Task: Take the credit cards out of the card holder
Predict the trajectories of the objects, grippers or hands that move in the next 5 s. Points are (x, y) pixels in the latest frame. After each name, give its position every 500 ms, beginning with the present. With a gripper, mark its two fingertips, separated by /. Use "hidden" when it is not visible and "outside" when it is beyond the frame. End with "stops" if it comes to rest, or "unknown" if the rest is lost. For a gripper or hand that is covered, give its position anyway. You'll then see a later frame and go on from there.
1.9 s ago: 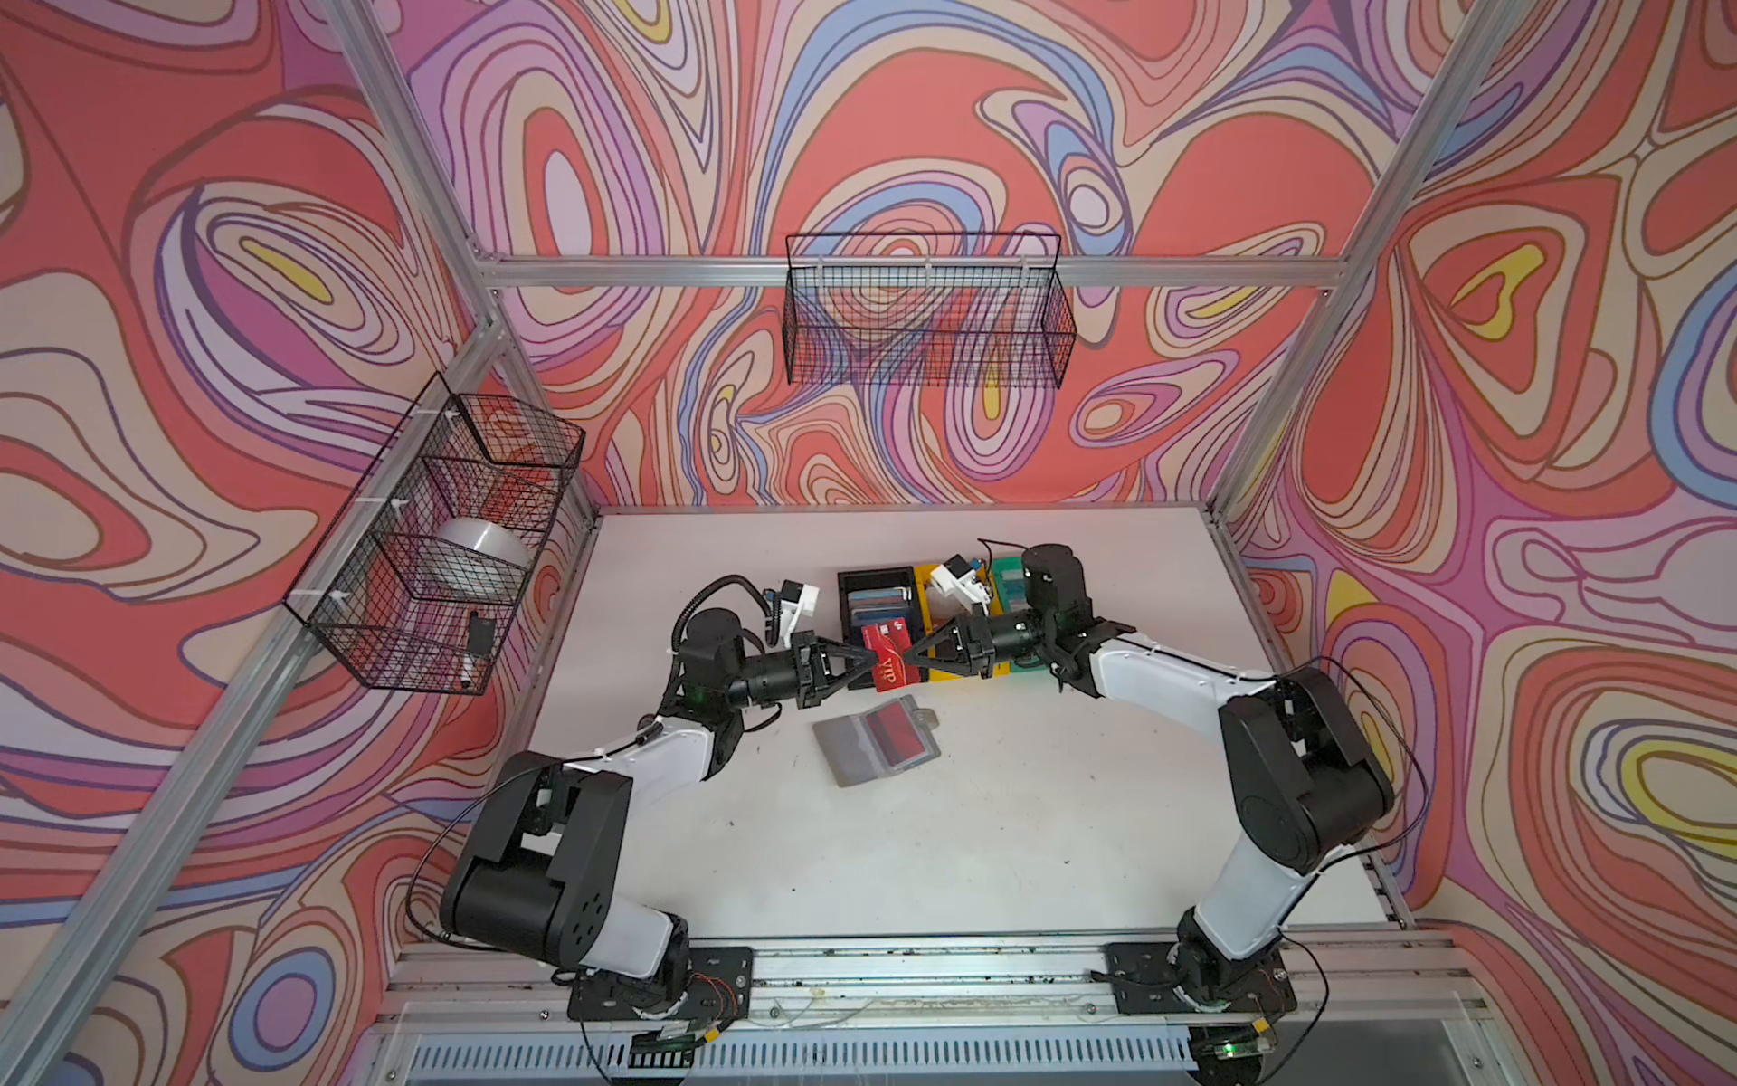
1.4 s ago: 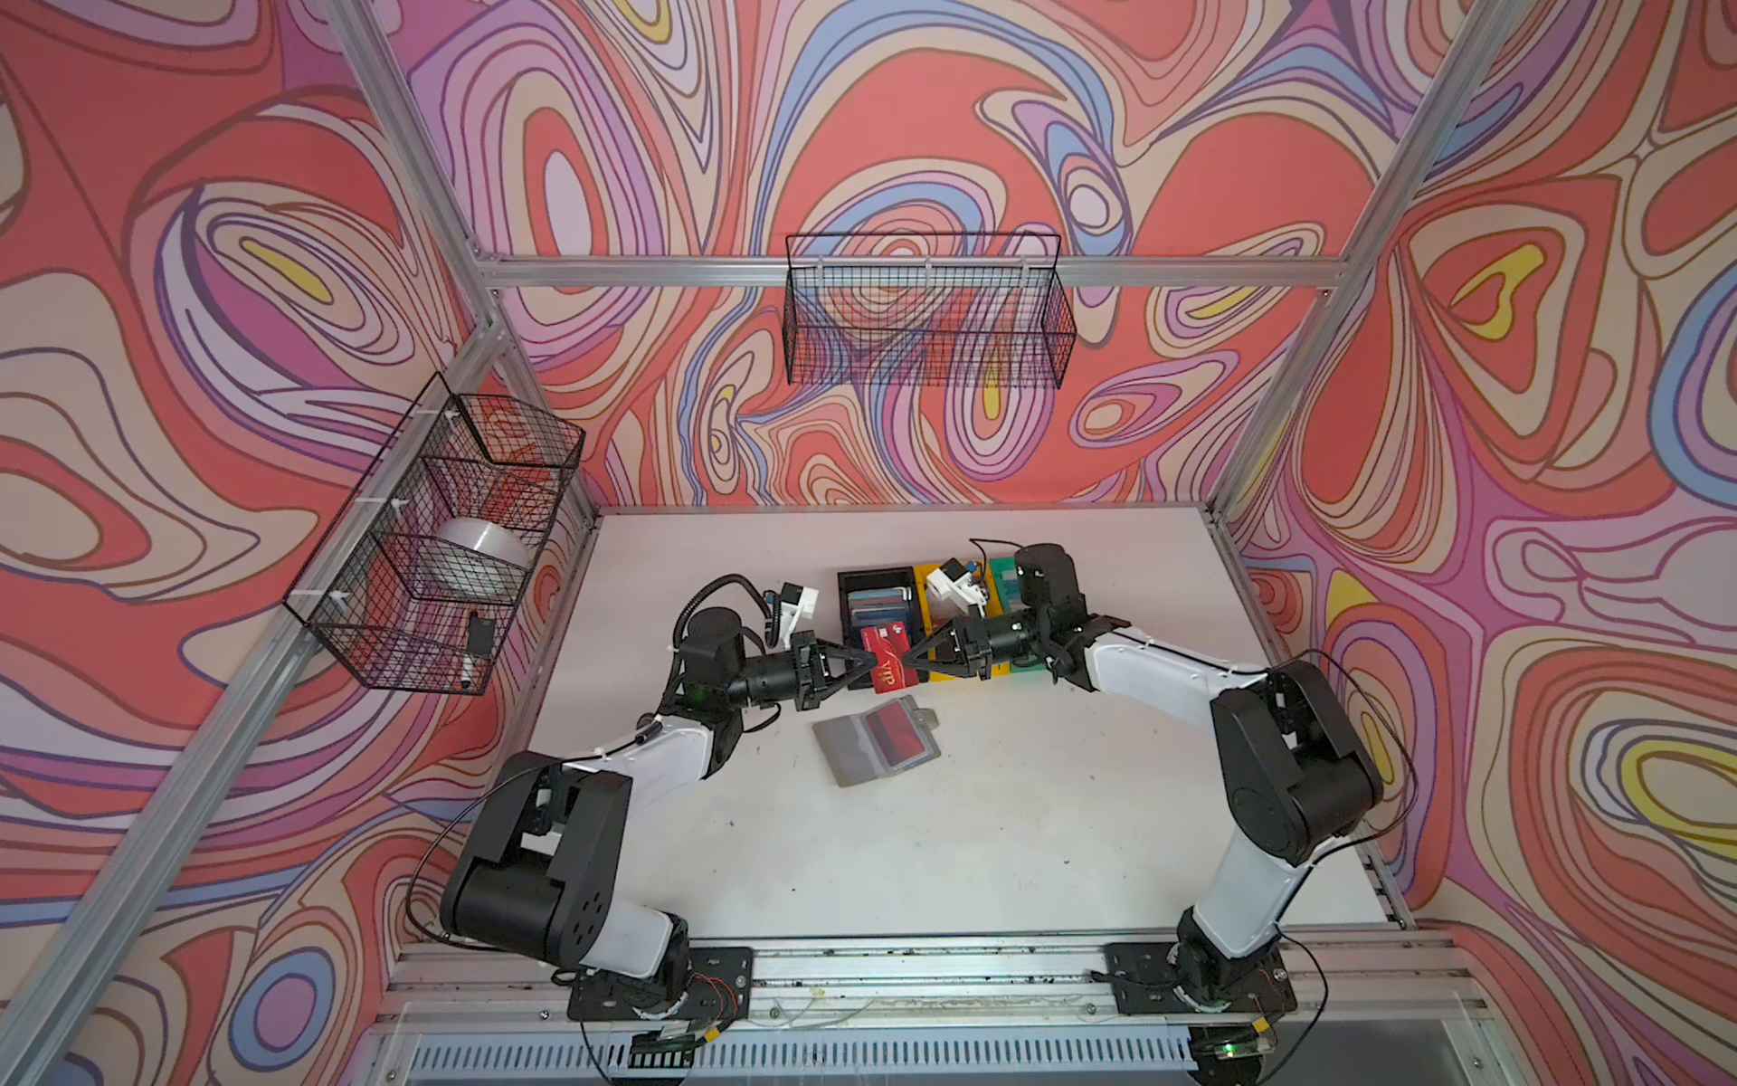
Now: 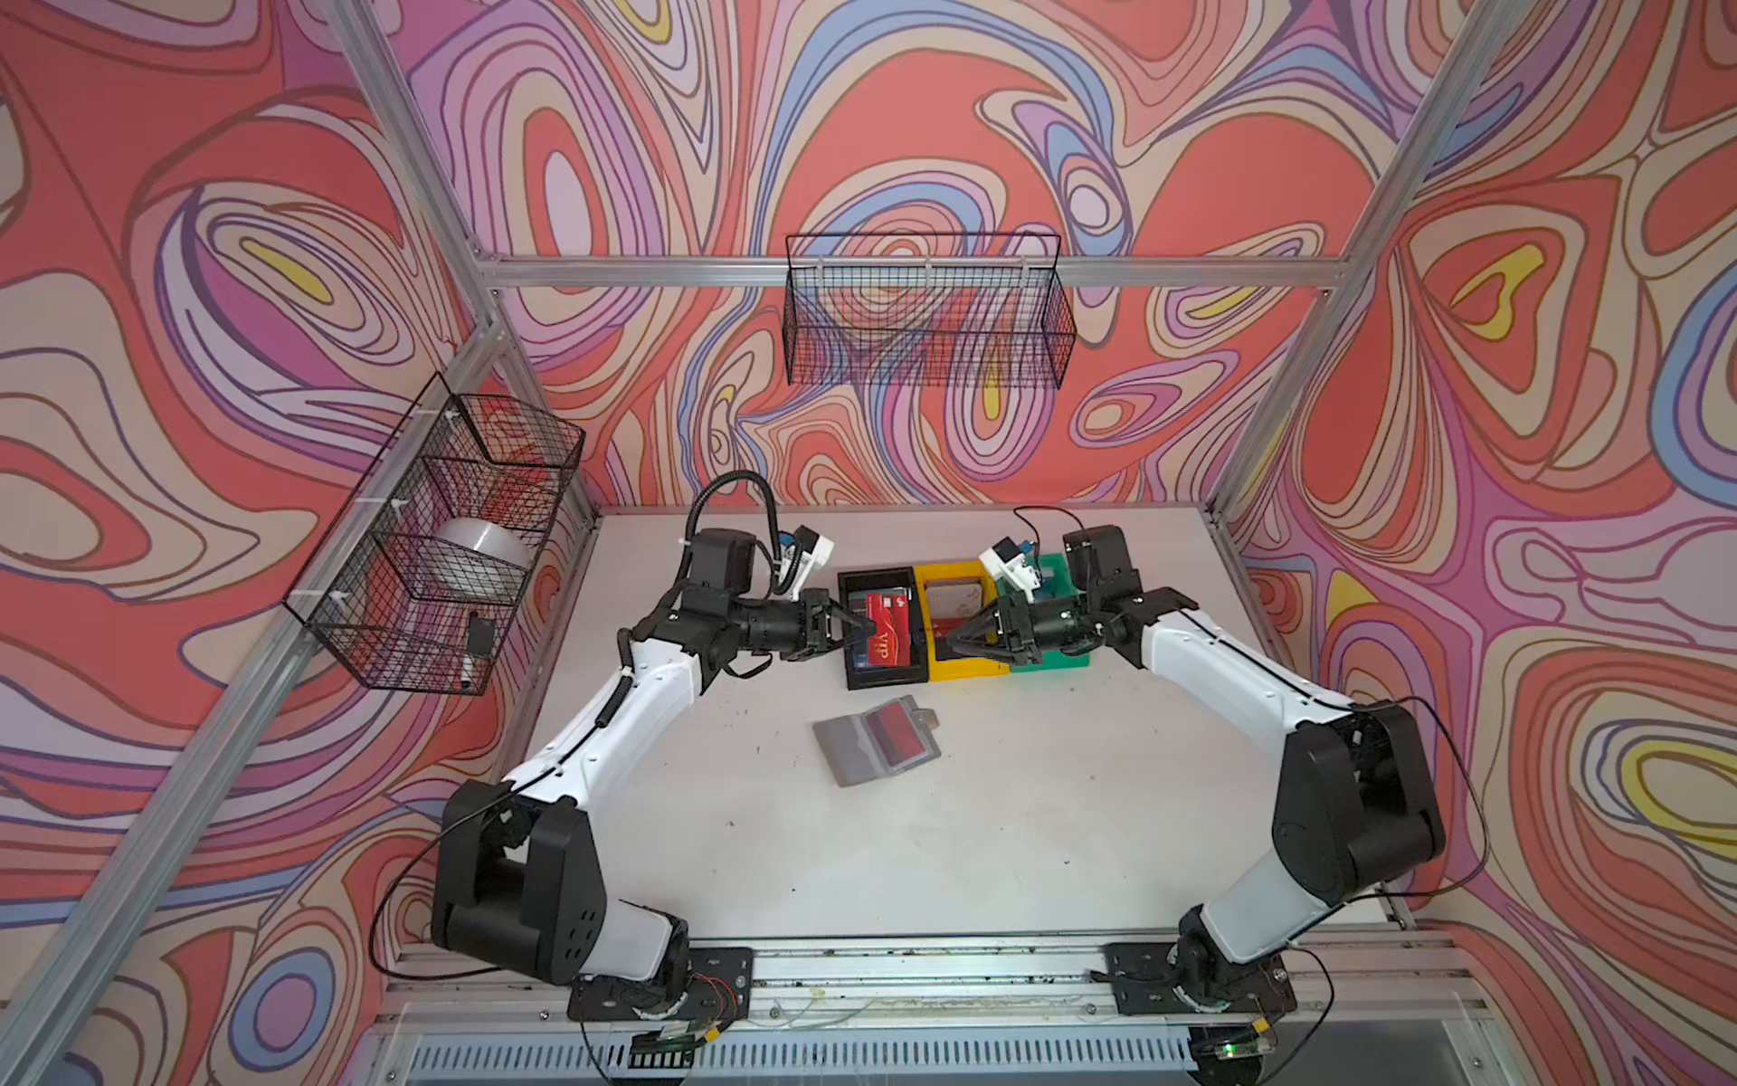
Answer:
red credit card: (887, 630) (876, 595) (868, 568) (863, 576) (860, 586) (869, 595) (880, 596) (880, 603) (877, 613) (874, 624) (871, 633)
robot's left gripper: (873, 629)/(873, 629) (868, 593)/(868, 593) (860, 563)/(860, 563) (858, 569)/(858, 569) (853, 579)/(853, 579) (867, 602)/(867, 602) (875, 592)/(875, 592) (874, 596)/(874, 596) (875, 611)/(875, 611) stops
robot's right gripper: (947, 639)/(953, 646) (975, 635)/(982, 641) (992, 649)/(1003, 653) (999, 648)/(1010, 652) (993, 642)/(1004, 646) stops

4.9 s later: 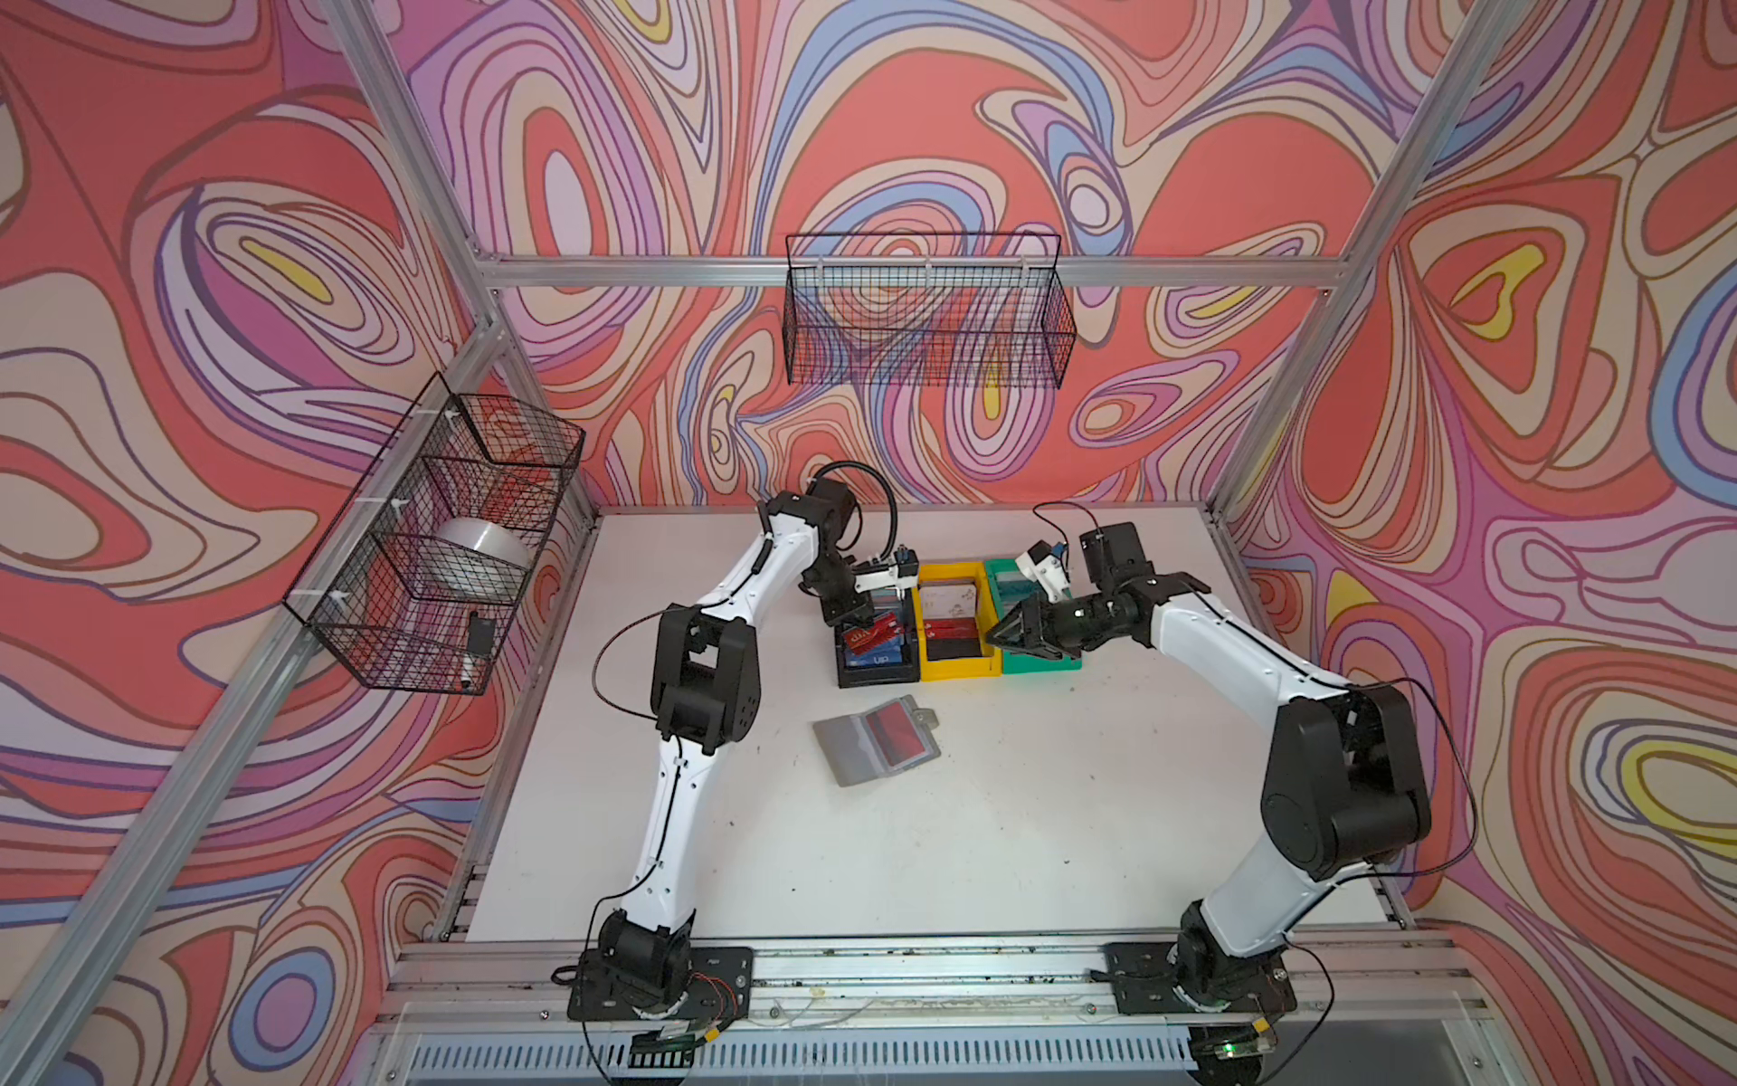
robot's left gripper: (870, 624)/(870, 624) (868, 623)/(868, 623) (868, 616)/(868, 616) (865, 625)/(865, 627) (865, 624)/(866, 634) (867, 608)/(869, 621) (867, 592)/(870, 608) (861, 656)/(865, 659) (853, 725)/(853, 725) (846, 744)/(846, 744) (844, 749)/(844, 749)
robot's right gripper: (987, 638)/(997, 642) (987, 636)/(997, 640) (987, 641)/(997, 645) (987, 639)/(997, 643) (987, 639)/(996, 643) (986, 640)/(996, 645) (989, 639)/(999, 643) (958, 683)/(968, 686) (918, 716)/(928, 720) (912, 730)/(922, 734) (907, 735)/(917, 738)

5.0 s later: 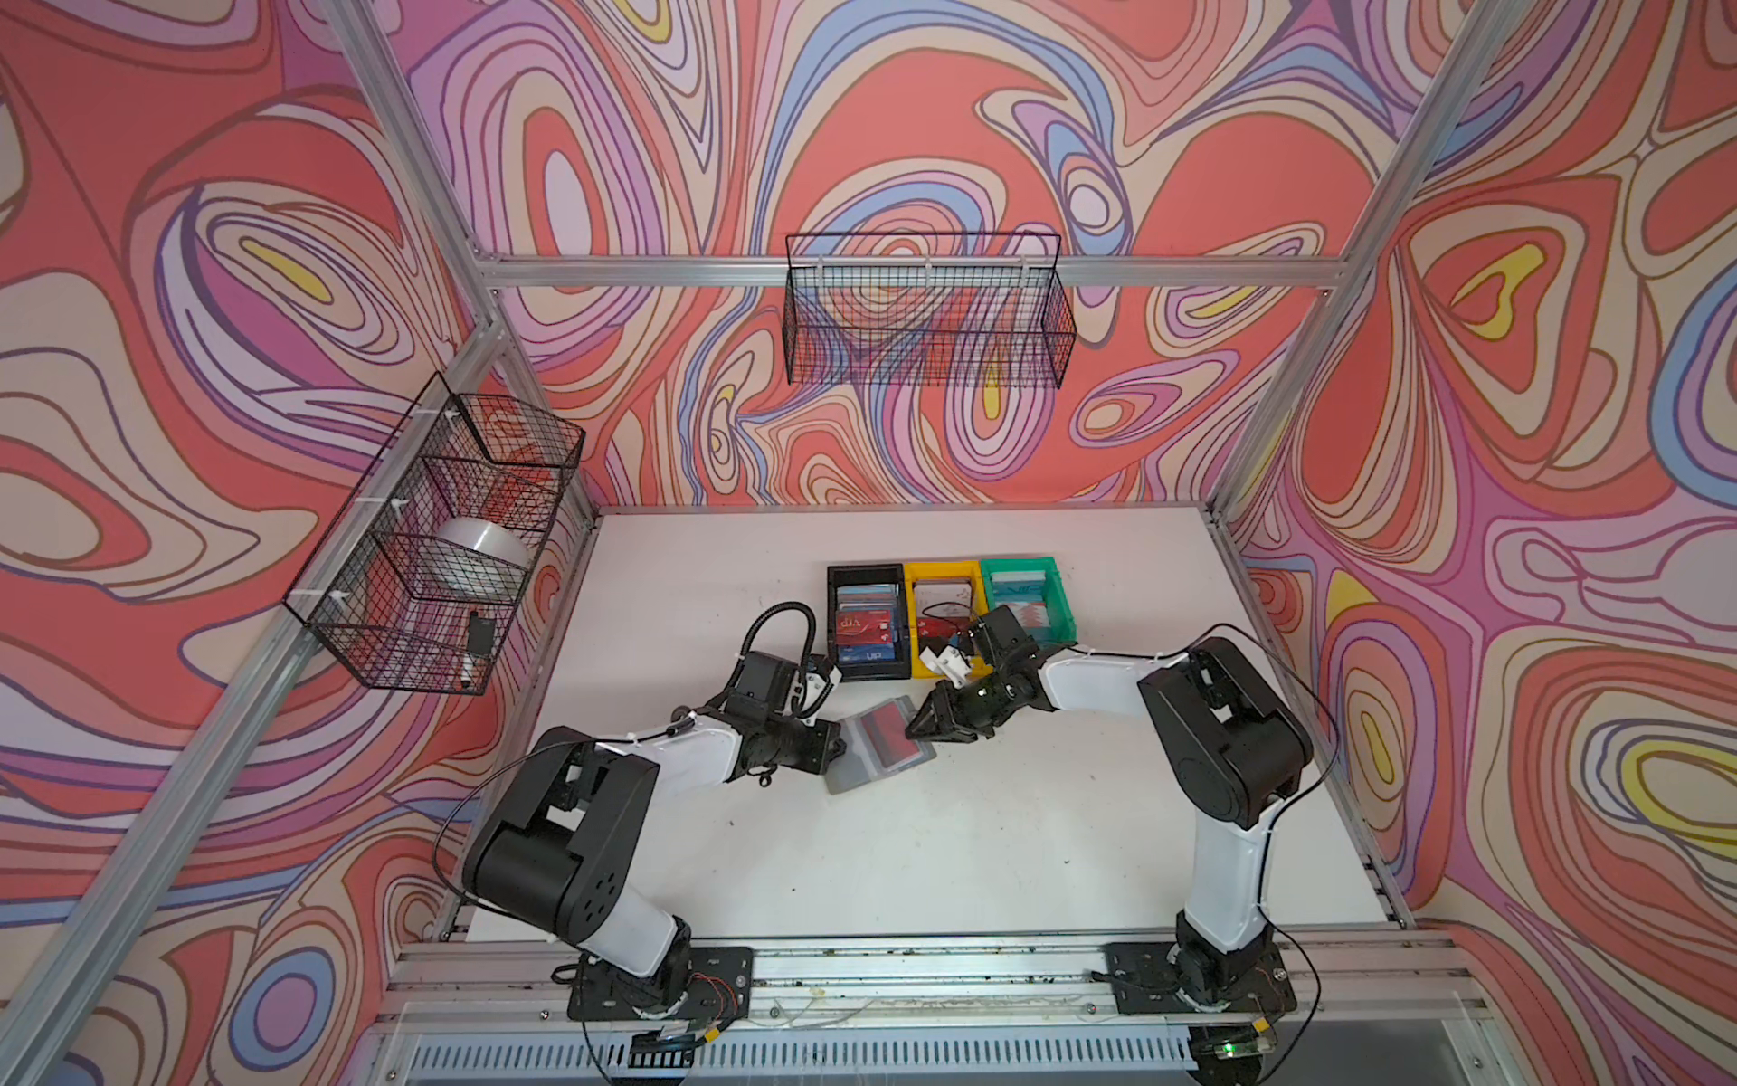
red credit card: (893, 733) (893, 733) (893, 733) (889, 730) (885, 728) (874, 728) (860, 738) stops
robot's right gripper: (907, 735)/(917, 738) (909, 724)/(920, 726) (904, 734)/(915, 736) (899, 734)/(909, 736) (884, 734)/(894, 736) (871, 734)/(879, 736) (863, 749)/(871, 751) stops

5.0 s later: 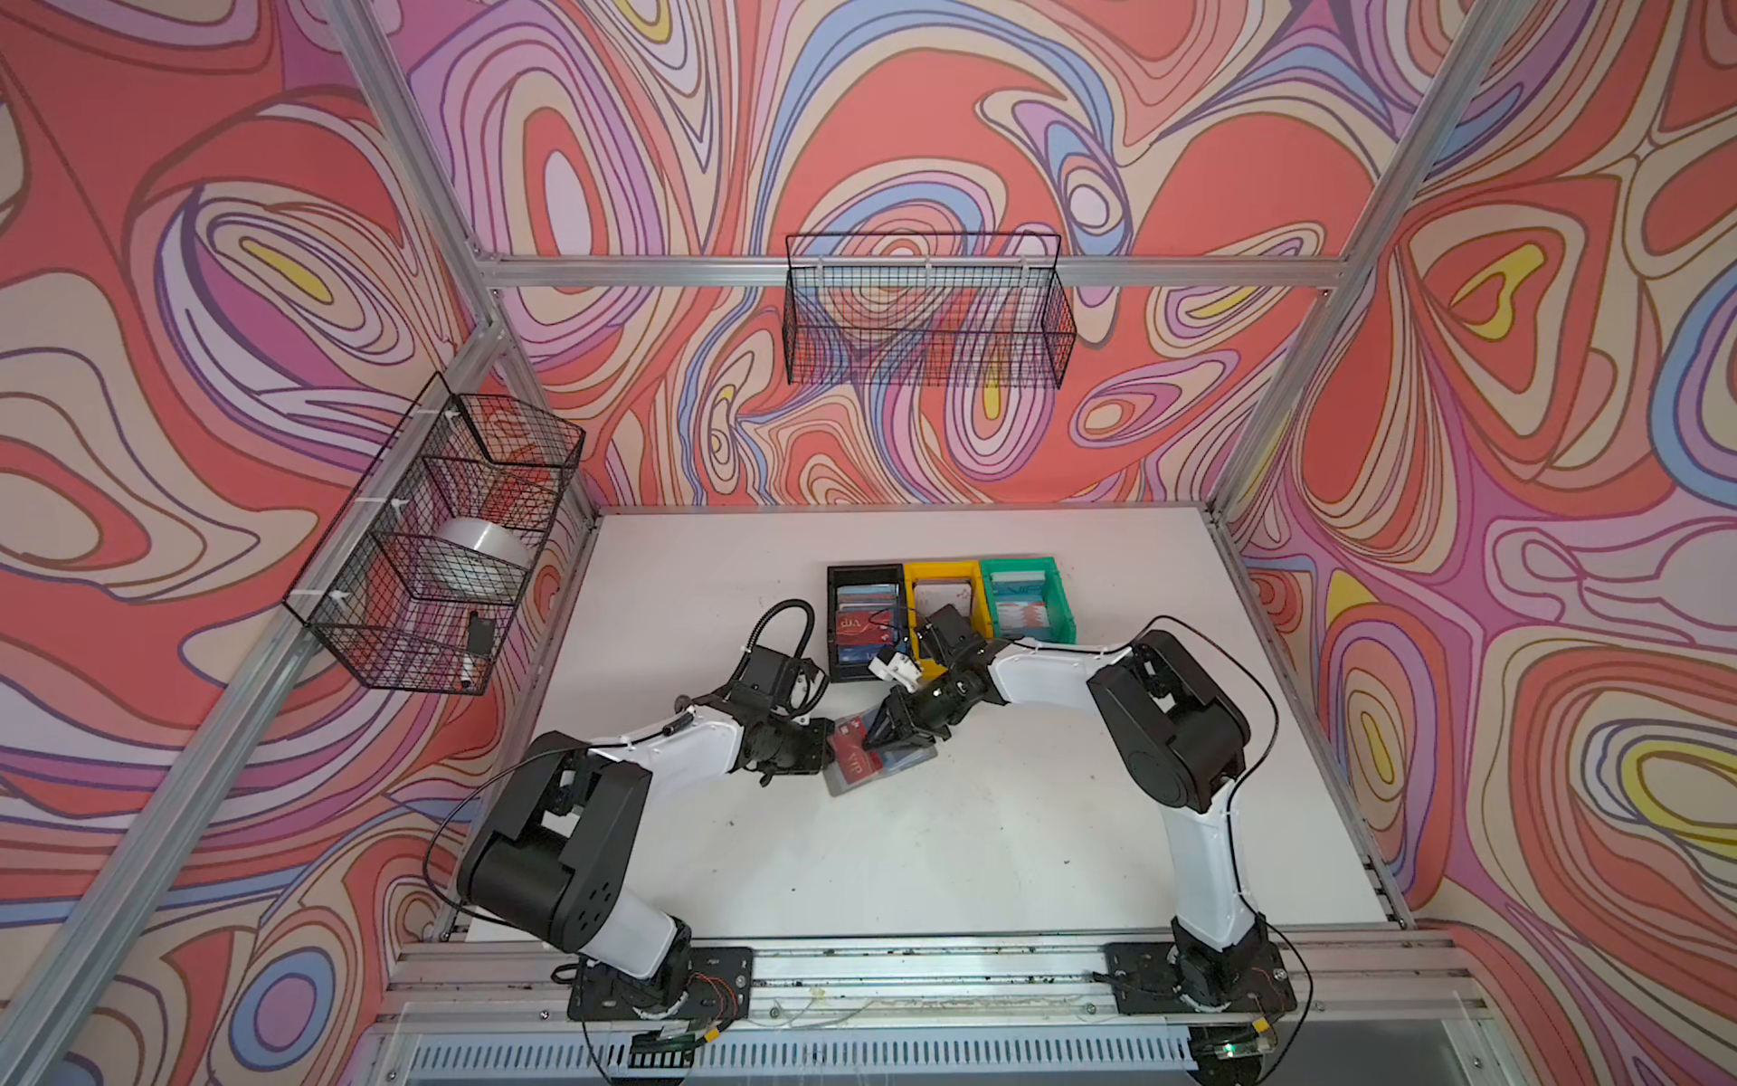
red credit card: (852, 749) (855, 749) (855, 749) (855, 747) (860, 741) (879, 733) (893, 700) (898, 643) (898, 634) (898, 624) (892, 617)
robot's right gripper: (864, 747)/(874, 749) (860, 746)/(870, 749) (864, 746)/(870, 748) (870, 747)/(870, 747) (873, 741)/(873, 742) (894, 731)/(894, 731) (909, 698)/(909, 698) (916, 639)/(917, 639) (923, 632)/(924, 632) (914, 621)/(915, 620) (906, 614)/(907, 614)

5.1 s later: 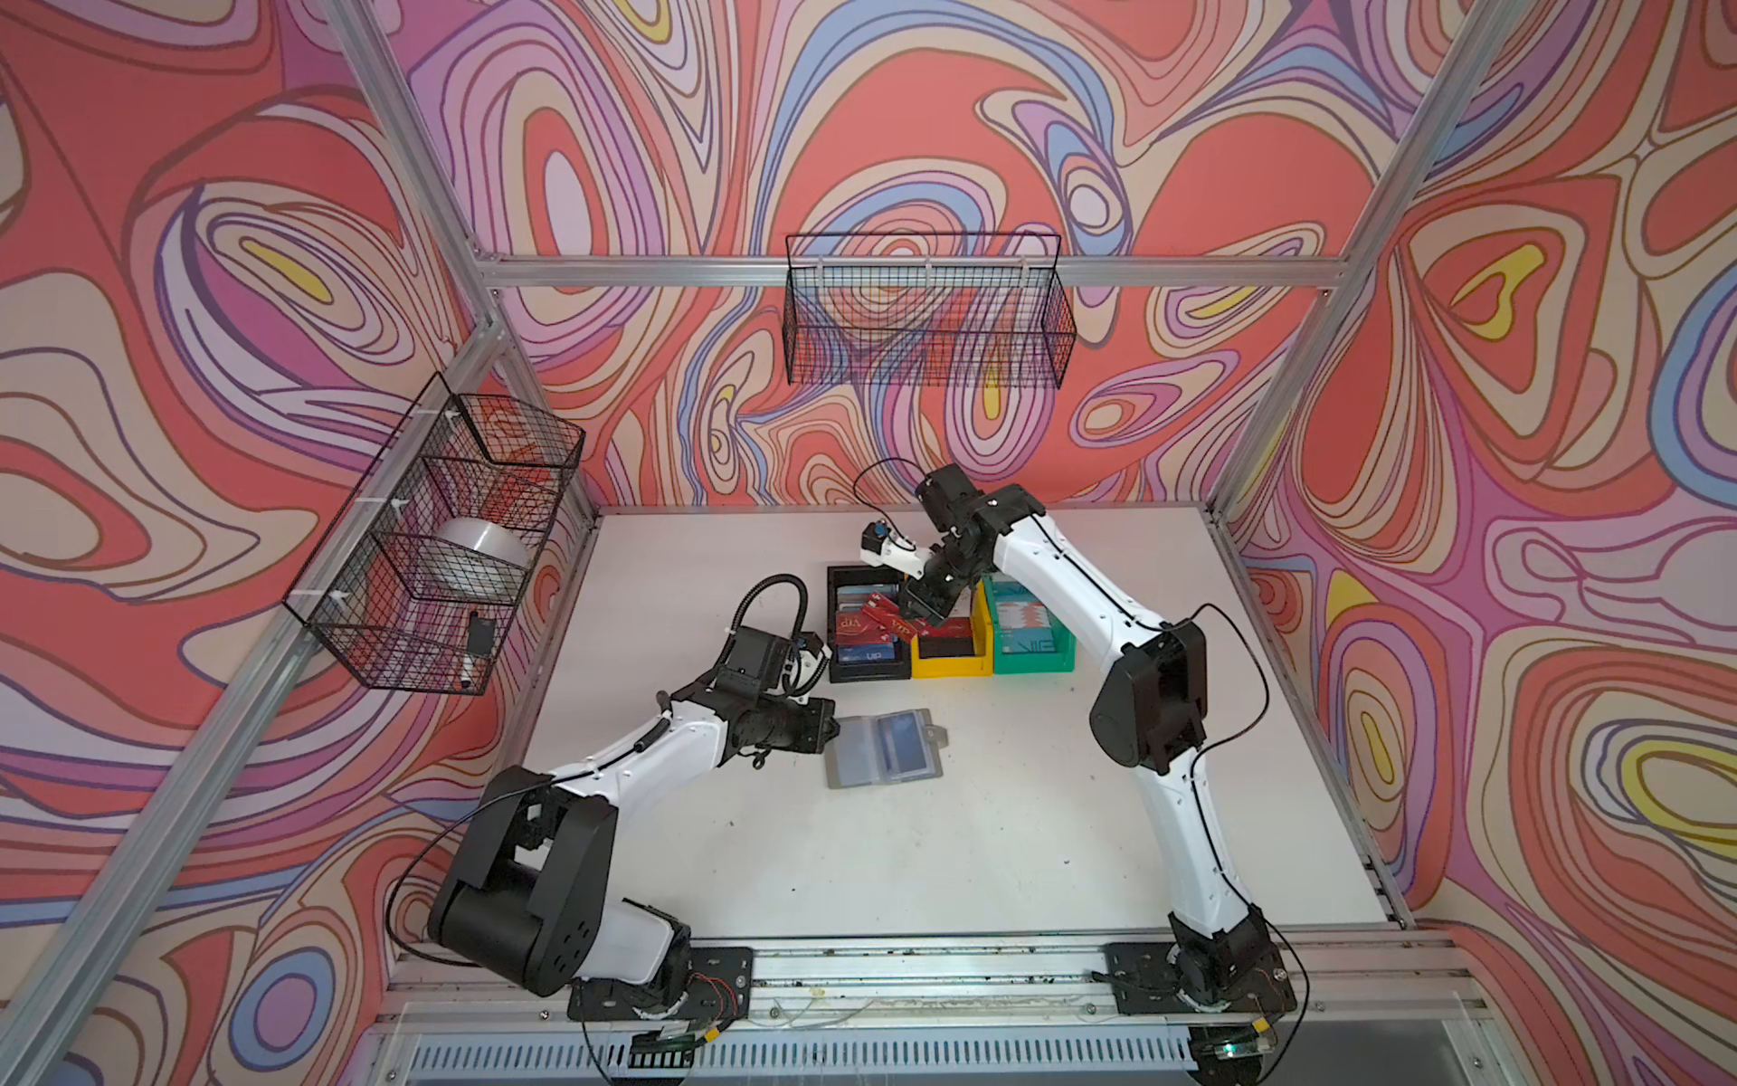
red credit card: (890, 616) (890, 611) (890, 611) (885, 614) (872, 602) (863, 586) (862, 582) (861, 578) (856, 582) stops
robot's left gripper: (837, 730)/(837, 730) (831, 719)/(831, 719) (831, 703)/(831, 703) (830, 657)/(830, 657) (835, 635)/(835, 635) (834, 614)/(840, 615) (834, 598)/(841, 602) stops
robot's right gripper: (904, 614)/(905, 614) (904, 608)/(905, 607) (903, 610)/(903, 609) (898, 617)/(898, 616) (889, 599)/(889, 598) (885, 586)/(885, 585) (893, 579)/(893, 578) (888, 576)/(888, 575) (879, 585)/(879, 585) (866, 595)/(866, 595) (867, 594)/(867, 594)

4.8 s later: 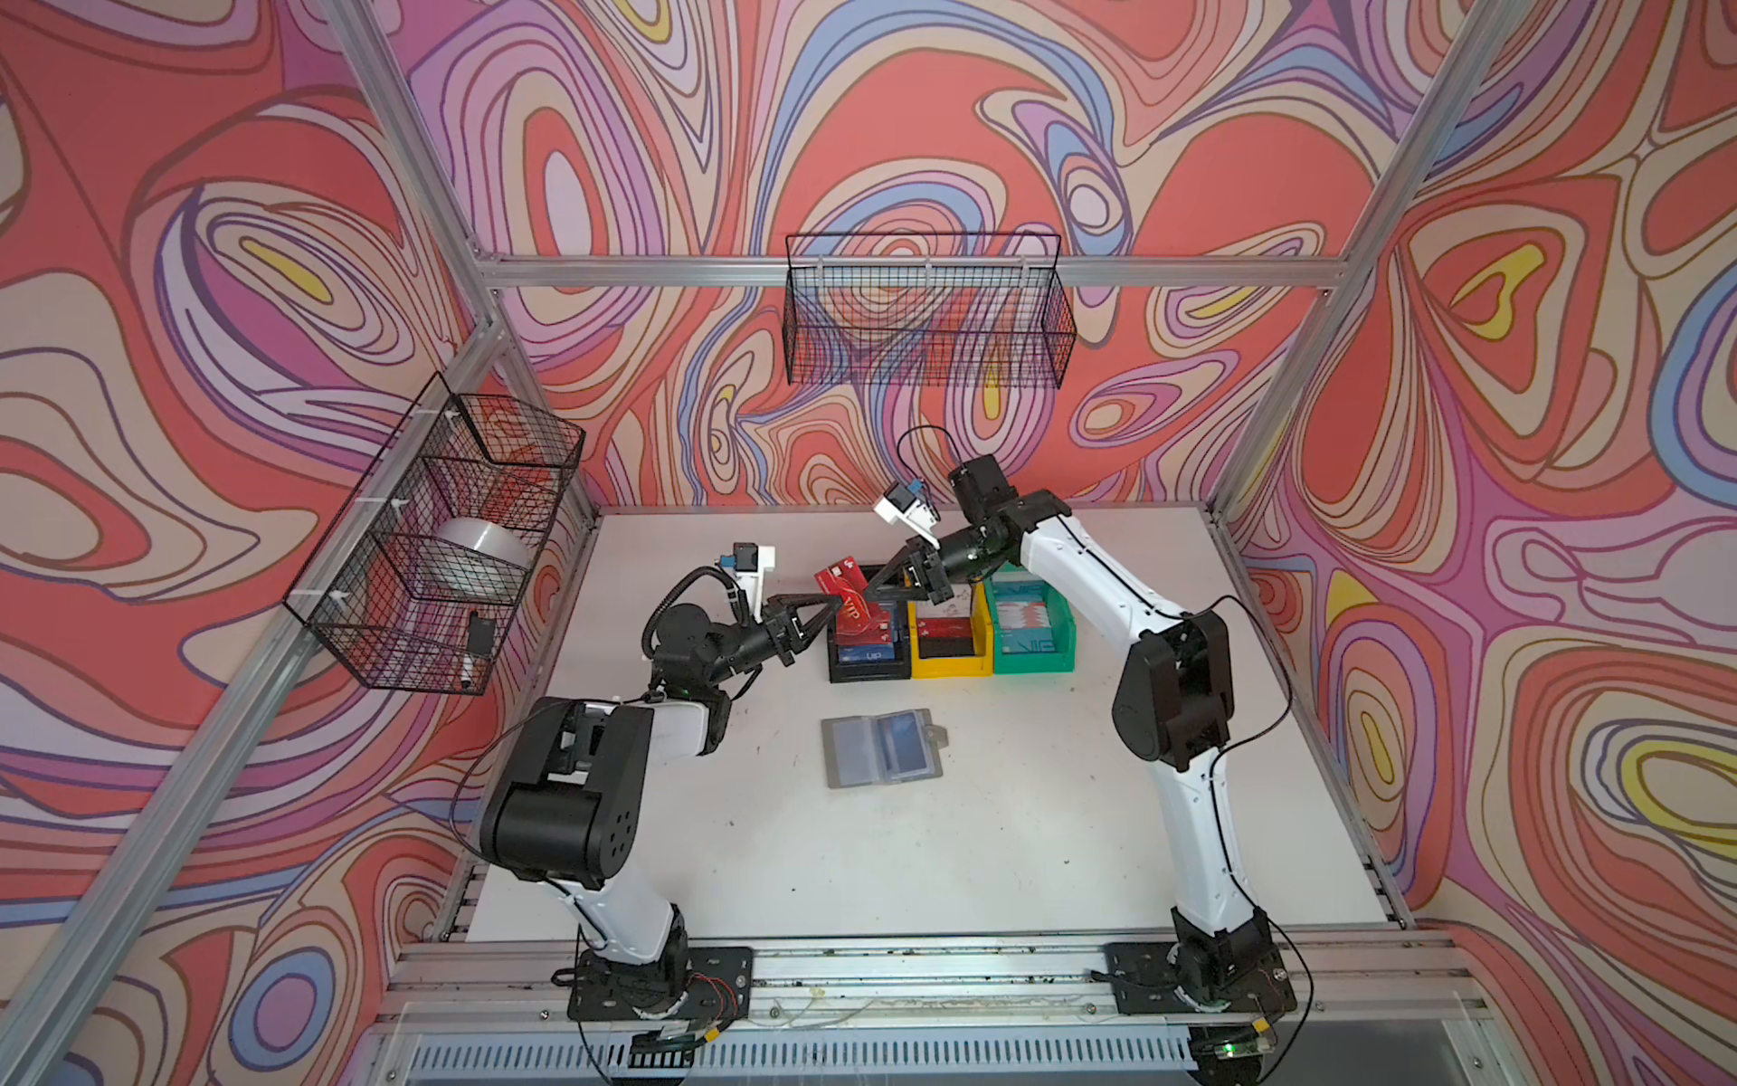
red credit card: (847, 592) (847, 590) (852, 583) (860, 574) (858, 593) (860, 610) (864, 615) (858, 612) (861, 618) stops
robot's left gripper: (840, 600)/(841, 601) (842, 601)/(842, 601) (840, 605)/(840, 605) (862, 566)/(862, 566) (850, 590)/(850, 590) (859, 611)/(859, 611) stops
robot's right gripper: (866, 595)/(866, 595) (866, 594)/(866, 593) (891, 591)/(894, 585) (933, 565)/(938, 556) (959, 592)/(964, 584) (972, 595)/(978, 588) (975, 601)/(981, 595) stops

